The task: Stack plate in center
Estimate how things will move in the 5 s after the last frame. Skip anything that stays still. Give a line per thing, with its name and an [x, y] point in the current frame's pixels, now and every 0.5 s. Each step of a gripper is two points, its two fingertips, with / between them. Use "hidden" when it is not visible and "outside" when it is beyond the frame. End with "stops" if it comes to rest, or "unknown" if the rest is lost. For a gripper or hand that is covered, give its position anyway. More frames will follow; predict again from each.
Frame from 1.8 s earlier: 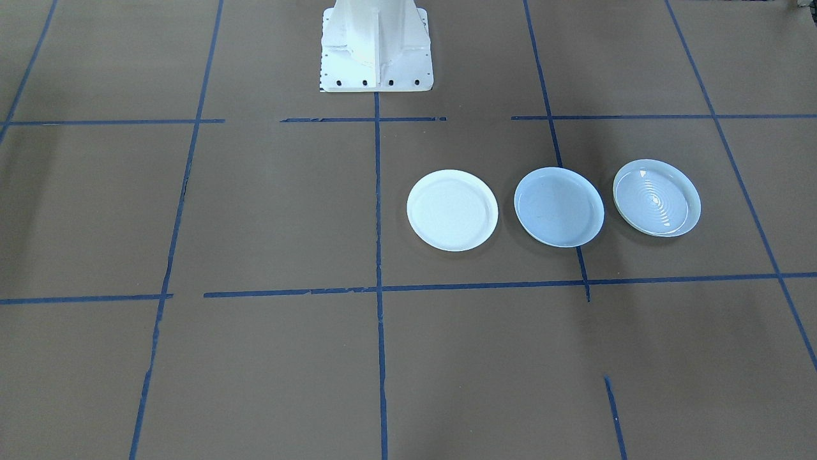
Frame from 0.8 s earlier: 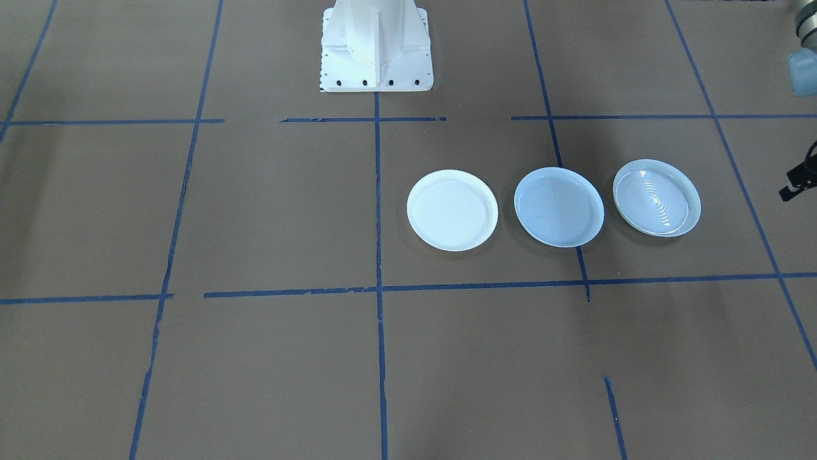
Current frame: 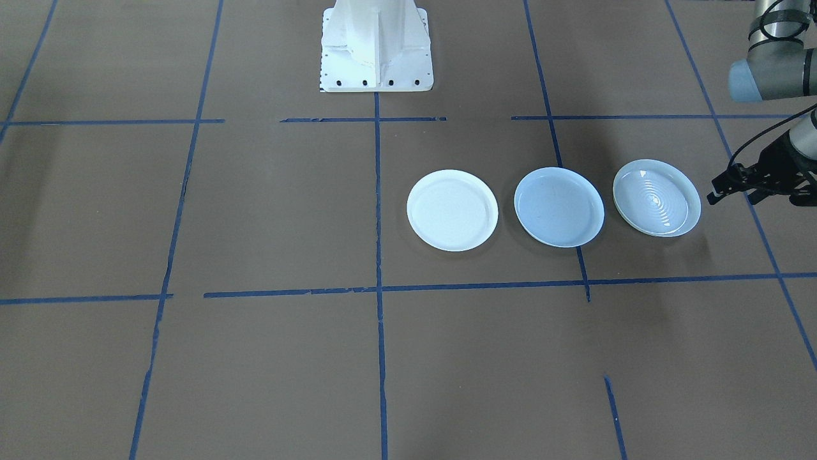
light blue plate: [656, 198] [656, 198] [656, 198] [656, 199] [657, 201] [657, 202] [661, 203] [666, 203] [672, 203] [628, 204] [576, 206]
black gripper: [711, 202]/[751, 202] [702, 202]/[736, 203] [693, 203]/[722, 204] [687, 203]/[711, 204] [690, 204]/[706, 204] [692, 204]/[701, 203] [698, 203]/[705, 202] [707, 200]/[714, 199] [716, 197]/[723, 196] [670, 196]/[677, 195] [610, 192]/[620, 191]

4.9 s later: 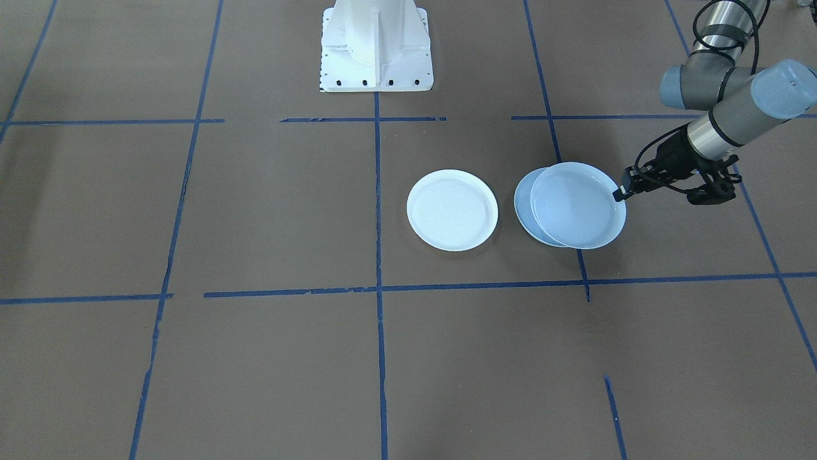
light blue plate: [578, 206] [572, 206] [565, 207] stops
white plate: [452, 210] [452, 210] [452, 210] [452, 210] [452, 210] [451, 210] [451, 210] [450, 211] [470, 207] [498, 202] [527, 197]
black gripper: [617, 197]/[623, 195] [594, 181]/[612, 181] [571, 165]/[600, 167] [542, 159]/[578, 162] [497, 177]/[532, 179] [473, 190]/[504, 191] [478, 194]/[500, 194] [483, 198]/[496, 198] [506, 197]/[517, 196] [538, 194]/[546, 192] [569, 190]/[575, 188]

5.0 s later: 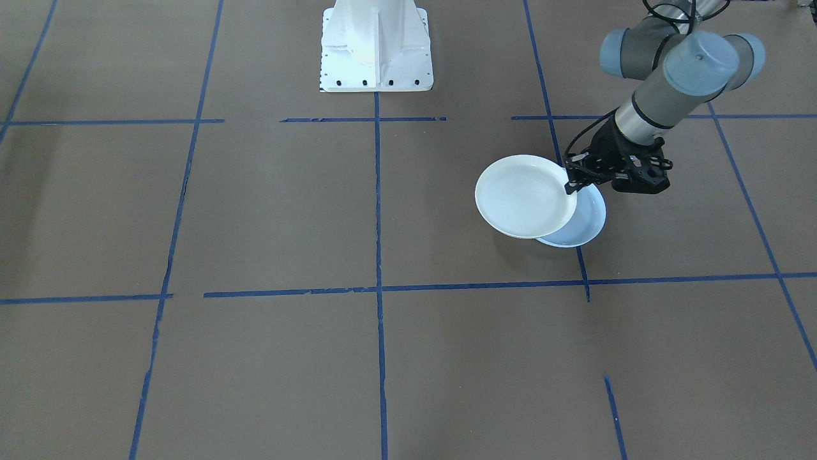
white plate: [526, 197] [546, 200] [564, 203] stops
black gripper: [568, 190]/[574, 188] [592, 191]/[602, 191] [616, 192]/[632, 194] [643, 194]/[676, 203] [670, 197]/[719, 212] outside outside outside outside outside outside

